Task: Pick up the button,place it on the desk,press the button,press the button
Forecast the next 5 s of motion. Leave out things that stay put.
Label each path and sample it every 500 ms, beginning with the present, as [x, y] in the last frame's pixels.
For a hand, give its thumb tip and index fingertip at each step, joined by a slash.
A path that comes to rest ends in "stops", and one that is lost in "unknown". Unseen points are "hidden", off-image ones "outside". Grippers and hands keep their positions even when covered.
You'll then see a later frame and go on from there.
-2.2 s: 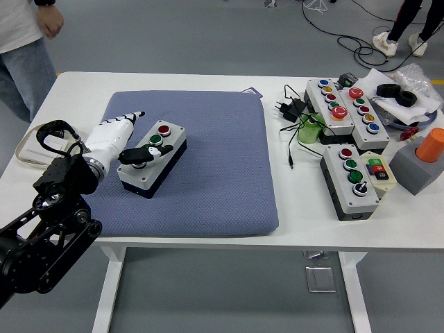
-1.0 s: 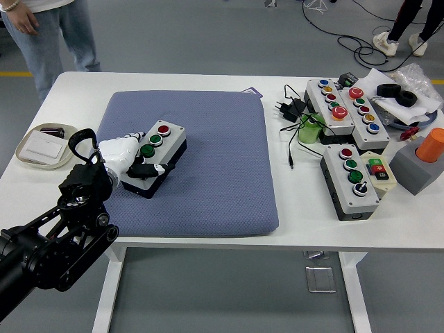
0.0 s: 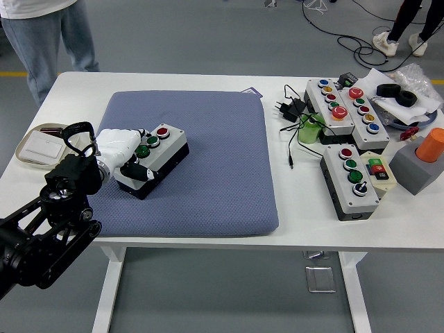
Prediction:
grey push-button box: [151, 161] [151, 161] [151, 161] [151, 161] [151, 161] [163, 163] [182, 167] [195, 171] [191, 176] stops
white five-fingered robot hand: [158, 175]/[149, 135] [168, 161]/[157, 135] [173, 146]/[151, 95] [173, 162]/[146, 123] [172, 173]/[145, 135] [174, 178]/[159, 139] [185, 183]/[183, 141] [195, 189]/[202, 145] [192, 193]/[200, 150] [190, 197]/[202, 155] [189, 198]/[204, 157]

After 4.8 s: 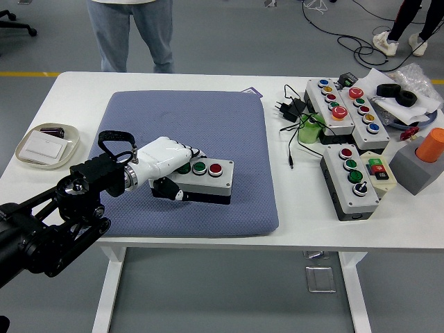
white five-fingered robot hand: [189, 197]/[205, 157] [194, 193]/[207, 146] [206, 178]/[216, 120] [213, 188]/[212, 142] [208, 201]/[204, 162] [202, 207]/[200, 165] [207, 197]/[203, 157] [212, 204]/[213, 160] [207, 213]/[215, 166] [207, 221]/[216, 172] [210, 166]/[205, 117]

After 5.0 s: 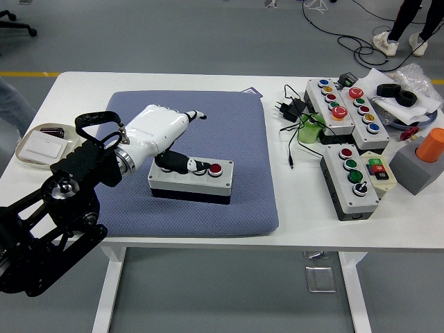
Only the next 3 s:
white five-fingered robot hand: [210, 166]/[205, 117] [180, 80]/[150, 25] [86, 67]/[79, 51] [82, 112]/[101, 112] [71, 120]/[90, 118] [50, 116]/[69, 113] [41, 112]/[59, 110]

